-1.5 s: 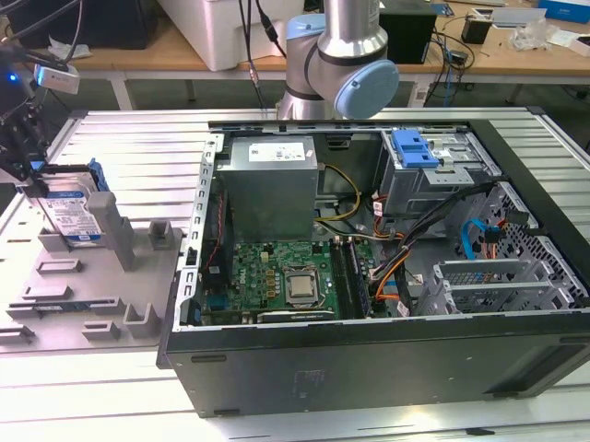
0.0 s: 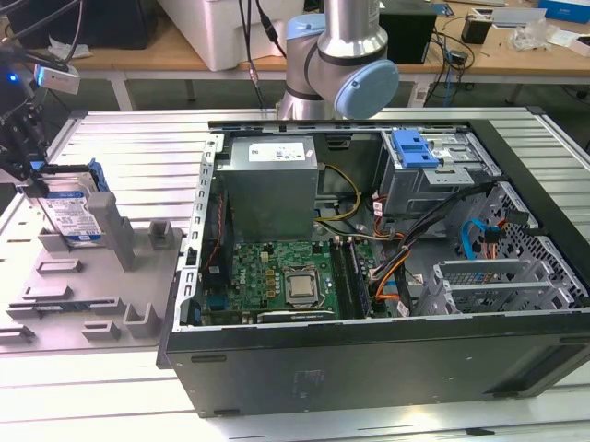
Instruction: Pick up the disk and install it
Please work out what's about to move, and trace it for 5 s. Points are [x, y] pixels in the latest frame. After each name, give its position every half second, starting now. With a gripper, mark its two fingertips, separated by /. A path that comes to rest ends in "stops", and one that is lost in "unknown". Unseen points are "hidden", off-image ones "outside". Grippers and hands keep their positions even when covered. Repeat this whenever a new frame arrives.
hard disk in blue caddy: [73, 208] [72, 207] [72, 205] [70, 202] [68, 199] [66, 195] [64, 190] [60, 185] [56, 179] [52, 173] [49, 167]
gripper: [48, 187]/[40, 199] [48, 187]/[40, 199] [46, 184]/[38, 197] [44, 181]/[36, 193] [41, 177]/[33, 189] [39, 173]/[30, 185] [36, 168]/[27, 180] [32, 162]/[23, 174] [28, 155]/[18, 167] [24, 148]/[14, 160] [20, 143]/[10, 155]

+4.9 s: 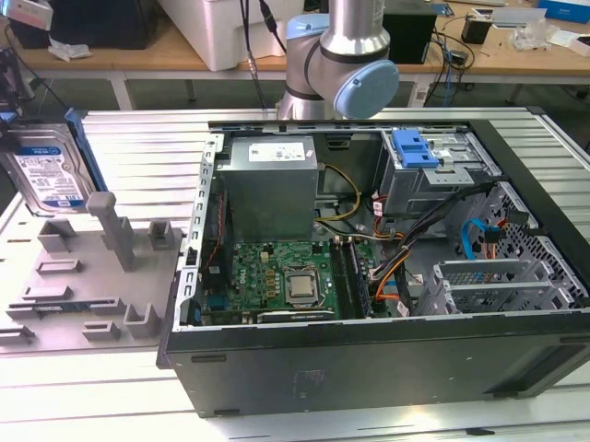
hard disk in blue caddy: [50, 168] [46, 162] [42, 155] [39, 148] [35, 140] [30, 131] [26, 122] [22, 113] [32, 108] [43, 102] [53, 97]
gripper: [21, 144]/[11, 156] [17, 138]/[7, 150] [12, 130]/[2, 141] [7, 121]/outside [3, 114]/outside outside outside outside outside outside [10, 64]/outside

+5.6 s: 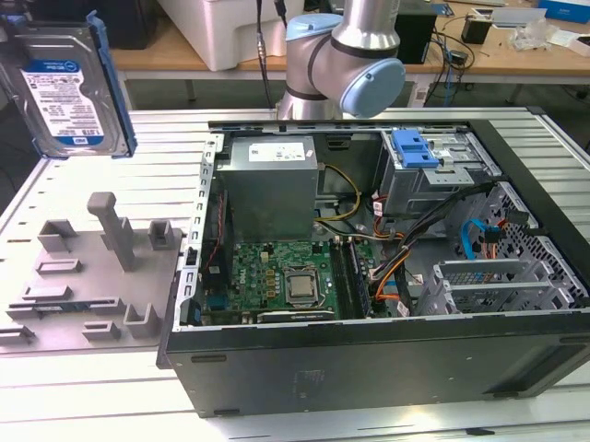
hard disk in blue caddy: [65, 90] [79, 89] [93, 88] [106, 88] [119, 88] [132, 88] [145, 88] [162, 89] [180, 90] [200, 91] [223, 93]
gripper: [31, 59]/[19, 70] [49, 56]/[38, 67] [63, 55]/[53, 65] [78, 53]/[69, 63] [91, 52]/[82, 63] [105, 52]/[97, 63] [117, 53]/[109, 64] [134, 54]/[127, 65] [152, 54]/[146, 66] [173, 56]/[168, 67] [196, 58]/[192, 69]

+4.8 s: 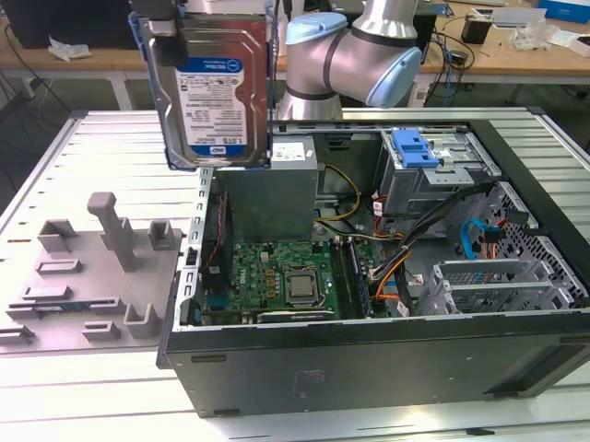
hard disk in blue caddy: [212, 92] [240, 96] [267, 99] [293, 103] [315, 108] [353, 115] [379, 121] [390, 122] [395, 122] stops
gripper: [185, 57]/[181, 68] [212, 59]/[209, 71] [237, 63]/[236, 75] [266, 67]/[267, 79] [289, 70]/[291, 83] [322, 75]/[326, 89] [351, 80]/[358, 95] [366, 83]/[374, 98] stops

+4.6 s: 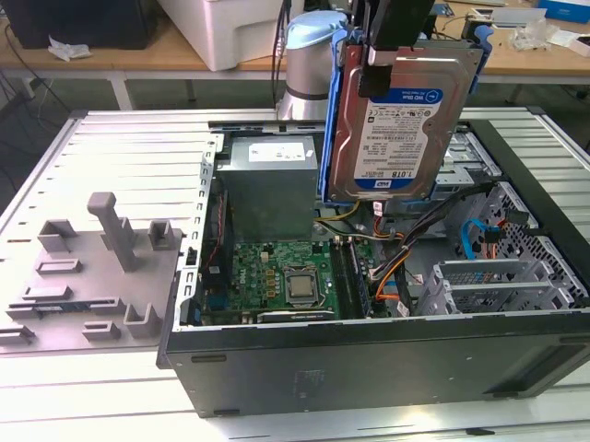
hard disk in blue caddy: [395, 122] [399, 125] [406, 129] [417, 135] [429, 141] [441, 146] [454, 152] [467, 158] [490, 165] [513, 169] [535, 171]
gripper: [368, 83]/[376, 98] [368, 84]/[376, 98] [374, 90]/[383, 105] [382, 94]/[391, 111] [394, 98]/[404, 115] [410, 103]/[421, 122] [426, 109]/[438, 128] [441, 114]/[455, 135] [461, 119]/[476, 140] [486, 124]/[503, 146] [519, 125]/[538, 148]

